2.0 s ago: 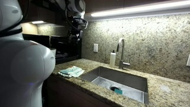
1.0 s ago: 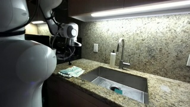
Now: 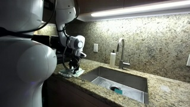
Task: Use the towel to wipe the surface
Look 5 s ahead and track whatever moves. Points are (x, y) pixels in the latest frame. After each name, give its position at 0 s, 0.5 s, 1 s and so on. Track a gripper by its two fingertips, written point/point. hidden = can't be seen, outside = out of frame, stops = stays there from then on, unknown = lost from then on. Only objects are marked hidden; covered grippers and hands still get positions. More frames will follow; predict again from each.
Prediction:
white and teal patterned towel: (71, 72) (69, 71) (66, 69) (61, 67) (60, 66) (65, 68) (71, 69) (71, 69) (72, 69) (69, 67) (65, 65)
gripper: (74, 74)/(70, 71) (71, 74)/(69, 73) (65, 73)/(64, 73) (56, 70)/(56, 70) (57, 70)/(57, 70) (63, 71)/(62, 71) (71, 74)/(71, 73) (81, 77)/(81, 77) (76, 74)/(76, 73) (68, 70)/(68, 70) (63, 68)/(63, 67)

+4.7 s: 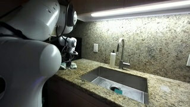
white and teal patterned towel: (67, 66) (65, 64) (69, 64) (76, 65) (85, 67) (87, 67) (83, 66) (77, 64) (74, 63) stops
gripper: (66, 69)/(66, 69) (63, 67)/(62, 67) (66, 67)/(66, 67) (77, 67)/(77, 67) (86, 69)/(85, 69) (88, 71)/(88, 71) (83, 69)/(83, 69) (75, 66)/(75, 66) (75, 66)/(74, 66) (74, 65)/(73, 65) (74, 65)/(74, 65)

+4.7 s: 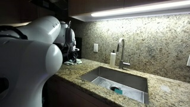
white and teal patterned towel: (73, 62) (77, 62) (85, 62) (91, 63) (92, 64) (86, 63) (79, 62) (76, 62) (78, 62) (86, 64) (88, 65)
gripper: (74, 65)/(73, 65) (77, 65)/(77, 64) (87, 65)/(86, 65) (93, 66)/(92, 66) (94, 67)/(93, 67) (86, 65)/(86, 65) (78, 65)/(78, 65) (74, 64)/(74, 64) (78, 65)/(77, 65) (87, 67)/(86, 66) (89, 67)/(88, 67)

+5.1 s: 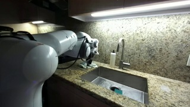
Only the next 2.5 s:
gripper: (88, 67)/(87, 67) (83, 62)/(80, 62) (77, 60)/(72, 60) (70, 57)/(65, 57) (63, 51)/(57, 52) (58, 45)/(53, 46)

